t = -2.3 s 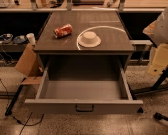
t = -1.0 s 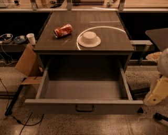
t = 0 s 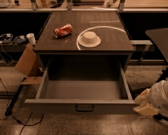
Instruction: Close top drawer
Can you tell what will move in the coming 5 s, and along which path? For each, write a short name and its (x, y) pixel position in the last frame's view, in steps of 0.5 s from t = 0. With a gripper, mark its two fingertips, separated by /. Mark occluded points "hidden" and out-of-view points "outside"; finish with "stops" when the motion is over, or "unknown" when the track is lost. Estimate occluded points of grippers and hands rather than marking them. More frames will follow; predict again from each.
gray drawer with black handle: (84, 86) (84, 86) (84, 86) (84, 86) (84, 85) (84, 84) (84, 82) (84, 79) (84, 76) (84, 73) (84, 73)
robot gripper: (134, 109)/(135, 101) (131, 111)/(131, 107) (127, 112)/(127, 110) (124, 113)/(124, 110) (122, 112)/(122, 109) (121, 110)/(121, 108) (121, 112)/(119, 101) (121, 115)/(117, 92) (121, 113)/(116, 86) (120, 109)/(116, 82) (118, 103)/(115, 83)

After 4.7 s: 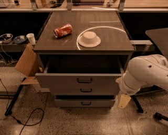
gray drawer with black handle: (84, 73) (84, 73) (84, 73) (84, 73) (84, 73) (84, 73) (84, 73) (84, 71) (84, 69) stops
robot gripper: (120, 107)/(116, 81) (117, 101)/(114, 83) (114, 95)/(112, 86) (111, 90)/(111, 88) (109, 88)/(109, 86) (107, 87)/(107, 85) (106, 88)/(106, 82) (107, 93)/(106, 76) (109, 97)/(107, 70) (107, 91)/(105, 73) (105, 85)/(104, 77)

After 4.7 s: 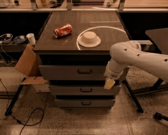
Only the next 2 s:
robot gripper: (106, 88)/(104, 75) (104, 83)/(104, 78) (104, 86)/(104, 73) (105, 91)/(104, 67) (105, 92)/(104, 66)

